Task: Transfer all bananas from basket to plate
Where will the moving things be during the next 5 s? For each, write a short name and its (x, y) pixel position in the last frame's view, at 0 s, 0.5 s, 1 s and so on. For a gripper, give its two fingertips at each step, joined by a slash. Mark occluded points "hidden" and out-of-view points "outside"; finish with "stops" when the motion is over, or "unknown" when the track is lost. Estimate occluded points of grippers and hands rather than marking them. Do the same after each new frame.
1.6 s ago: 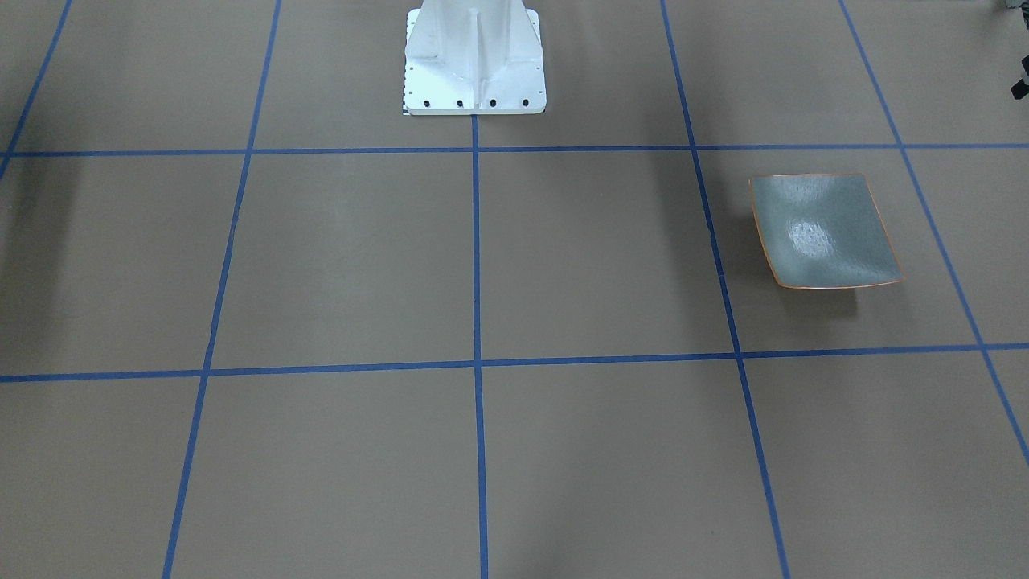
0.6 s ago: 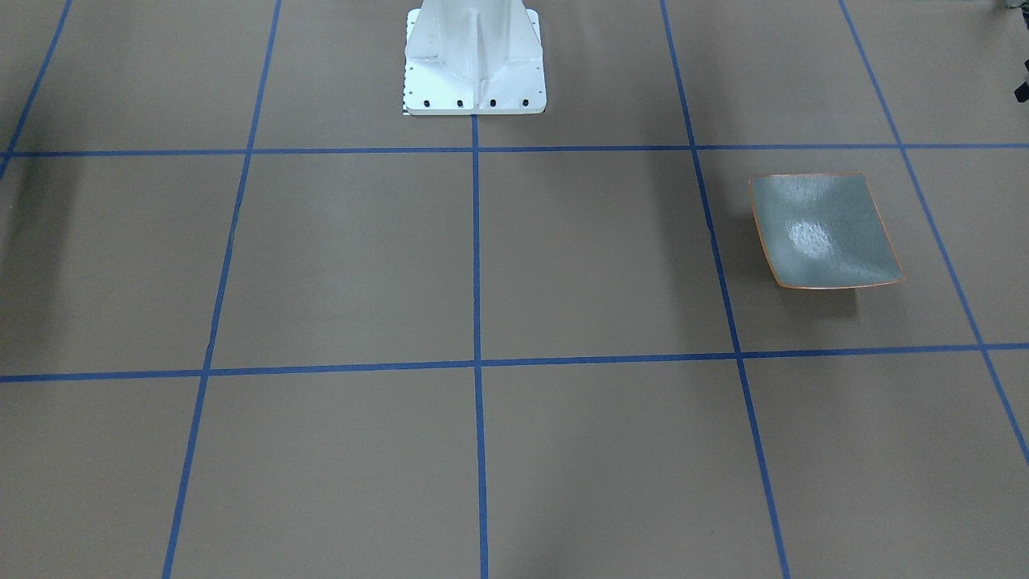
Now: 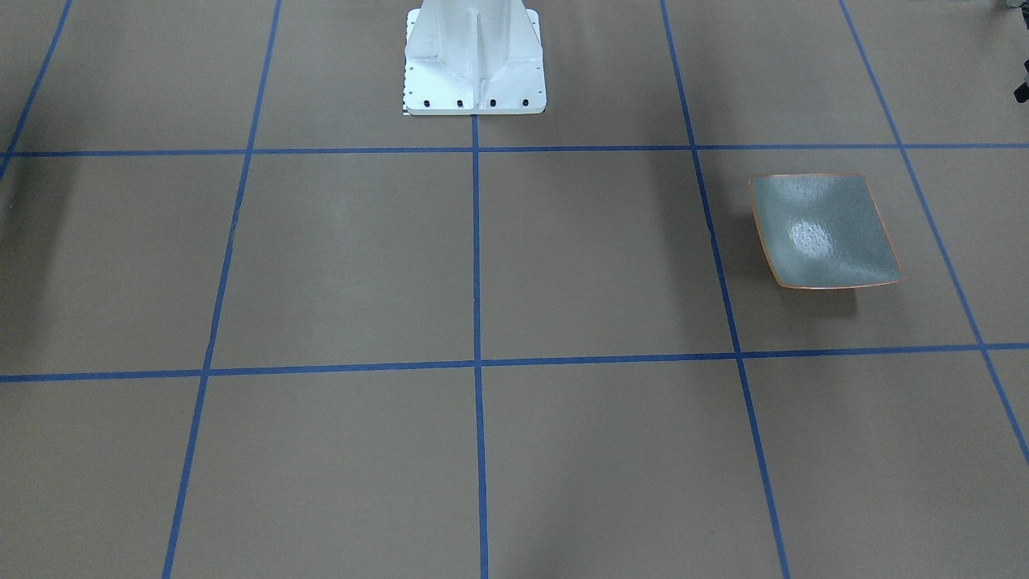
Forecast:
robot's left gripper: outside/(1019, 98) outside/(1019, 98) outside/(1019, 98) outside/(1019, 98) outside/(1018, 98) outside/(1018, 98) outside/(1018, 98) outside/(1018, 98) outside/(1023, 102) outside outside
robot's right gripper: outside outside outside outside outside outside outside outside outside outside (18, 295)/outside

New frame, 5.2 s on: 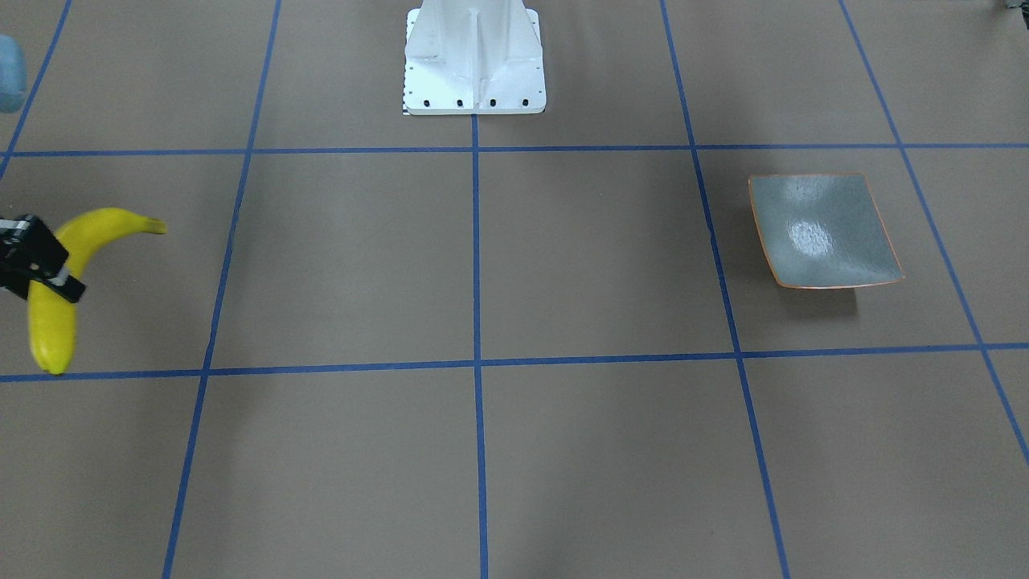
yellow banana with dark tip: (69, 277) (235, 239) (398, 202) (451, 178) (501, 155) (521, 145) (534, 136) (536, 131) (537, 126) (572, 139) (651, 164)
robot's left gripper: outside (951, 206)/(889, 172) (761, 185)/(712, 136) (640, 149)/(599, 88) (590, 125)/(553, 61) (569, 115)/(534, 50) (565, 113)/(531, 49) (550, 104)/(528, 63) (544, 95)/(528, 65) (564, 107)/(548, 79) (661, 149)/(644, 126)
robot's right gripper: (114, 297)/(83, 301) (289, 262)/(261, 265) (409, 216)/(380, 224) (483, 183)/(452, 194) (519, 160)/(489, 174) (546, 144)/(516, 158) (554, 135)/(524, 149) (557, 125)/(527, 140) (565, 113)/(516, 140) (545, 122)/(481, 156) (427, 204)/(362, 226)

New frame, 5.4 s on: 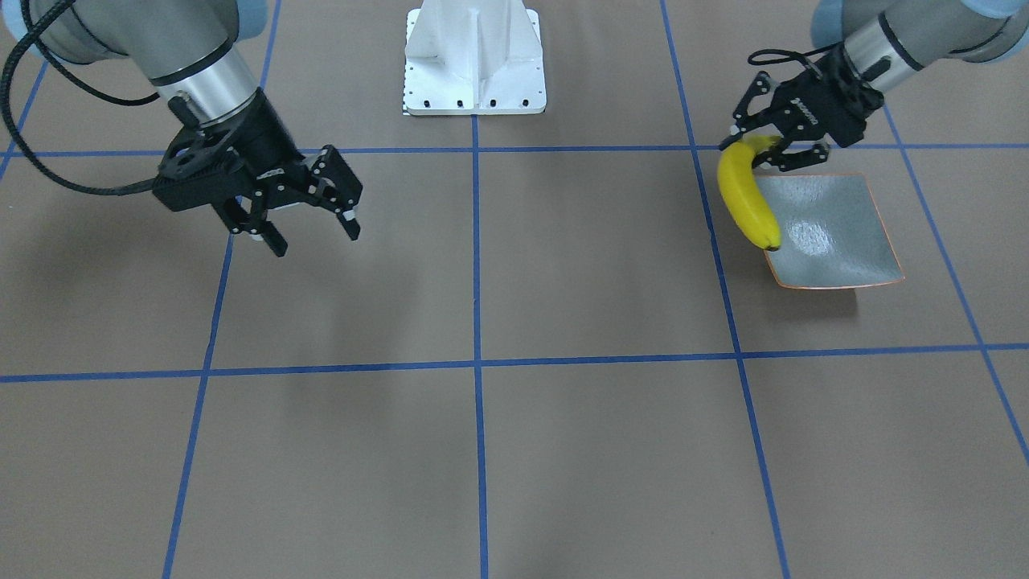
yellow banana with dark tip: (744, 191) (816, 212) (839, 221) (827, 223) (815, 225) stops
robot's left gripper: (761, 174)/(743, 153) (831, 194)/(809, 179) (857, 214)/(834, 201) (867, 219)/(842, 207) (875, 221)/(832, 197) (872, 214)/(821, 183) stops
robot's right gripper: (334, 246)/(266, 260) (174, 271)/(96, 288) (36, 261)/outside outside outside outside outside outside outside outside outside

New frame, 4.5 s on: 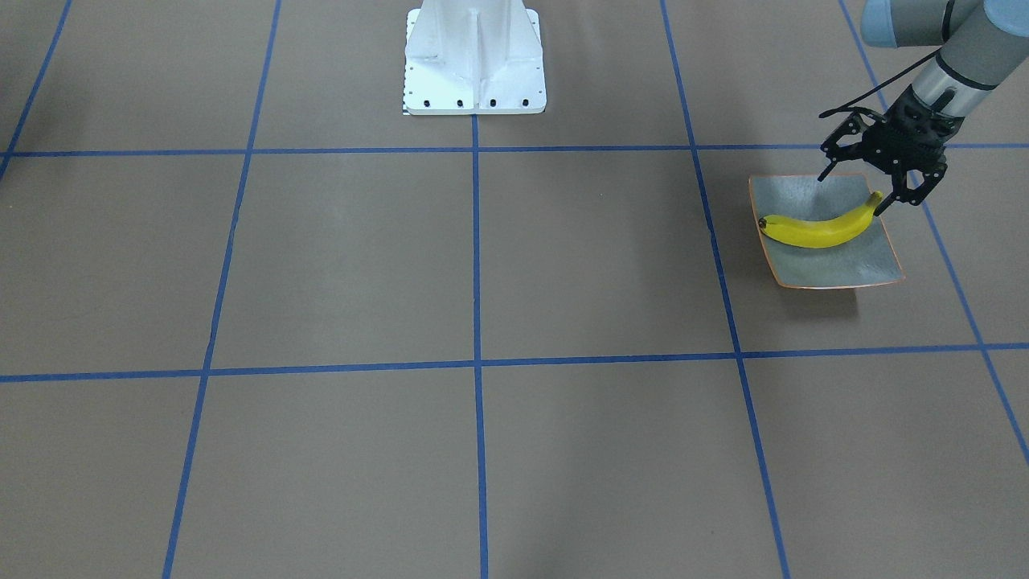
yellow banana: hidden hidden hidden hidden (2, 212) (143, 222) (327, 235) (412, 198) (472, 149) (487, 137) (519, 140)
robot's left gripper: (874, 212)/(822, 181) (874, 212)/(823, 180) (873, 212)/(822, 181) (862, 218)/(810, 185) (807, 229)/(753, 197) (668, 197)/(617, 158) (568, 149)/(517, 98) (538, 128)/(490, 71) (530, 119)/(483, 60) (524, 113)/(480, 55) (507, 100)/(489, 77)
robot's right gripper: outside outside outside outside outside (91, 284)/(67, 290) (337, 249)/(314, 255) (458, 180)/(435, 191) (497, 135)/(474, 150) (511, 121)/(488, 138) (520, 107)/(497, 127)

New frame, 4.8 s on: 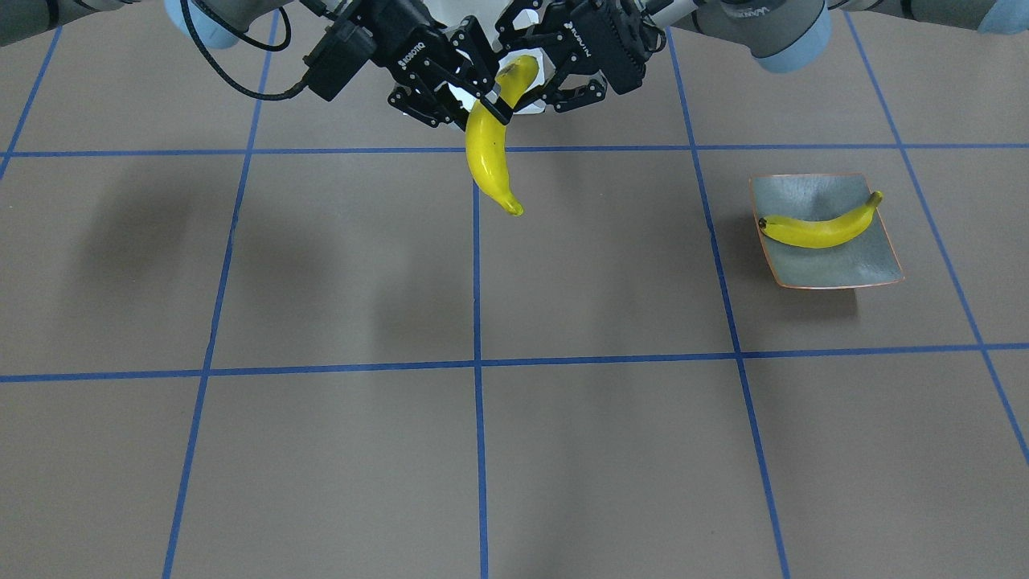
yellow banana: (490, 135) (558, 147) (626, 159) (693, 172) (755, 189) (817, 206) stops
robot's left gripper: (508, 101)/(486, 73) (509, 102)/(492, 79) (568, 113)/(551, 92) (691, 147)/(676, 128) (771, 166)/(757, 148) (837, 198)/(822, 183) (836, 206)/(822, 192) (839, 212)/(815, 186) (860, 213)/(818, 176) (843, 200)/(794, 160) (831, 199)/(783, 158)
robot's right gripper: (514, 118)/(491, 136) (521, 92)/(481, 130) (443, 165)/(390, 196) (348, 235)/(288, 252) (233, 262)/(167, 277) (148, 271)/(76, 287) (131, 276)/(60, 291) (127, 277)/(56, 292) (108, 274)/(36, 290) outside outside

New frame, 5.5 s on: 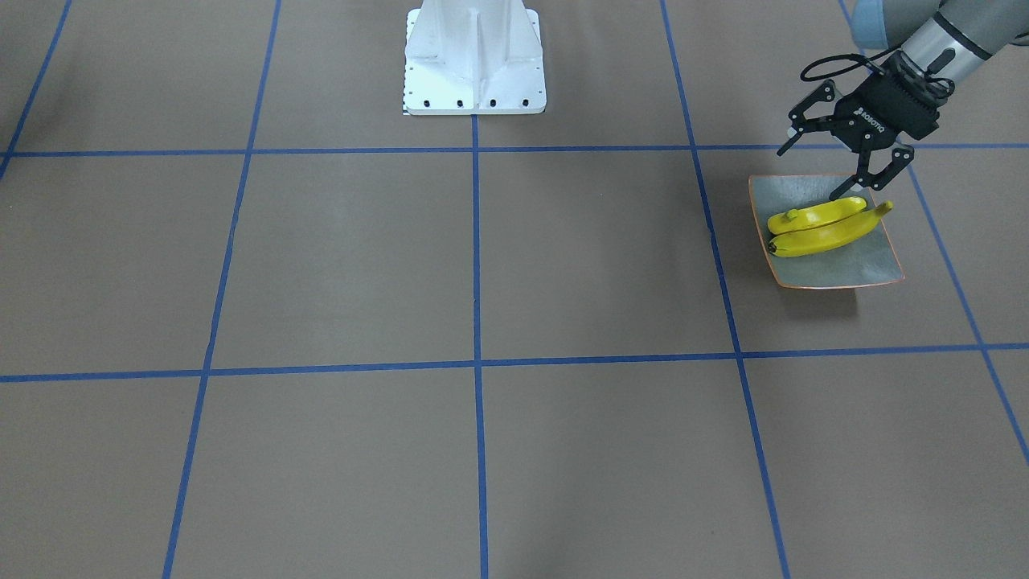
yellow banana: hidden hidden hidden hidden hidden hidden hidden (84, 269) (321, 214) (451, 177) (482, 156)
robot's left gripper: (828, 197)/(780, 156) (820, 188)/(775, 145) (819, 183)/(774, 138) (819, 183)/(775, 139) (816, 183)/(772, 139) (767, 174)/(725, 127) (710, 161)/(669, 111) (644, 165)/(600, 114) (595, 164)/(550, 114) (565, 164)/(519, 115) (542, 153)/(497, 107)
robot's right gripper: outside outside outside outside outside outside outside (75, 238)/(48, 251) (370, 196)/(344, 212) (501, 115)/(476, 136) (536, 82)/(513, 105)

